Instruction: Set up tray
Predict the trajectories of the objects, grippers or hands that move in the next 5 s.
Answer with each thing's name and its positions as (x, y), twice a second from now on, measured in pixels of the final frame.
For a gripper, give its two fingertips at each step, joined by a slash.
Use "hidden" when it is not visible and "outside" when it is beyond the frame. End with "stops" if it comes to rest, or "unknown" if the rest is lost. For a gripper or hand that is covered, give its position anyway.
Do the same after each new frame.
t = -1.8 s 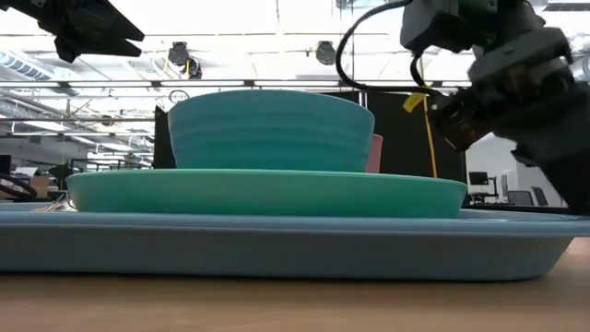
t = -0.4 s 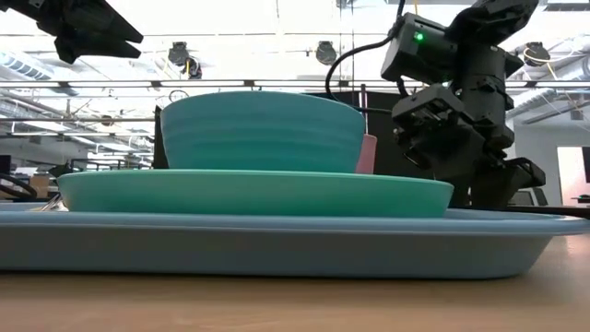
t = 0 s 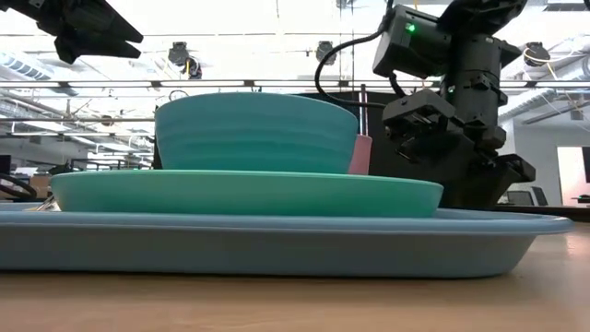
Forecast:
knife with wooden handle: hidden hidden (493, 232) (506, 220) (466, 184) (391, 132) (341, 95) (330, 80) (330, 80) (333, 82) (336, 85)
robot's left gripper: (142, 53)/(144, 38) (142, 53)/(144, 38) (142, 53)/(144, 37) (142, 53)/(144, 37) (142, 53)/(145, 37) (163, 57)/(171, 41) (246, 32)/(252, 9) (302, 44)/(308, 20) (336, 44)/(346, 22) (332, 50)/(343, 30) (328, 50)/(337, 38)
robot's right gripper: (479, 278)/(503, 279) (497, 278)/(514, 275) (514, 283)/(522, 280) (506, 274)/(509, 273) (495, 198)/(498, 197) (373, 90)/(375, 92) (332, 101)/(334, 103) (324, 79)/(326, 81) (328, 86)/(330, 87) (332, 82)/(334, 83) (333, 81)/(336, 82)

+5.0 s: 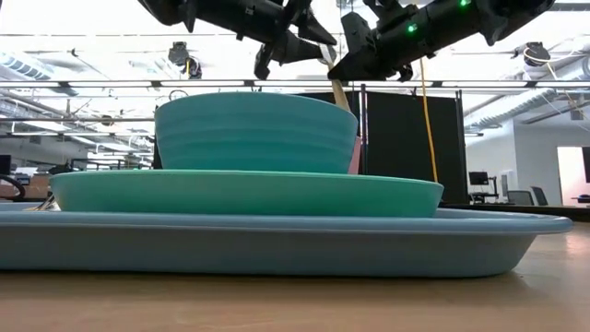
knife with wooden handle: (336, 85) (292, 76) (248, 66) (194, 83) (132, 116) (71, 150) (58, 167) (57, 180) hidden hidden hidden
robot's left gripper: (328, 50)/(337, 38) (327, 37)/(327, 36) (289, 20)/(289, 20) (157, 68)/(157, 68) (99, 127)/(99, 127) (88, 131)/(88, 131) (77, 170)/(77, 169) (93, 177)/(94, 175) (98, 183)/(104, 174) (123, 151)/(128, 138) (161, 2)/outside
robot's right gripper: (333, 81)/(336, 82) (331, 77)/(334, 77) (327, 76)/(338, 79) (328, 80)/(338, 82) (328, 75)/(337, 77) (328, 75)/(337, 77) (327, 75)/(337, 77) (328, 75)/(337, 77) (328, 77)/(337, 79) (329, 80)/(337, 81) (337, 51)/(344, 53)

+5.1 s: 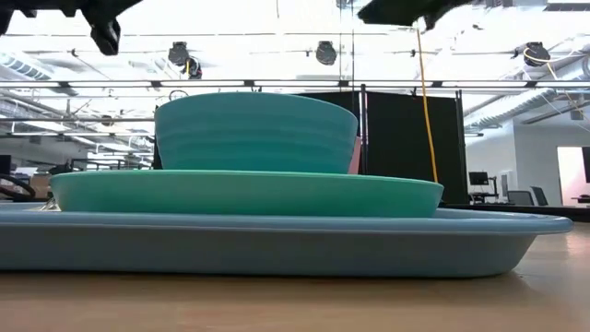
robot's left gripper: outside (122, 27)/(119, 17) (118, 51)/(117, 43) (125, 74)/(125, 67) (135, 76)/(133, 69) (149, 91)/(145, 84) (154, 101)/(151, 95) (153, 114)/(149, 107) (156, 127)/(154, 121) stops
robot's right gripper: (352, 29)/(357, 32) outside/(463, 6) outside/(487, 10) outside outside (521, 9)/(505, 25) (499, 57)/(486, 67) (481, 82)/(473, 87) (473, 85)/(470, 87) stops

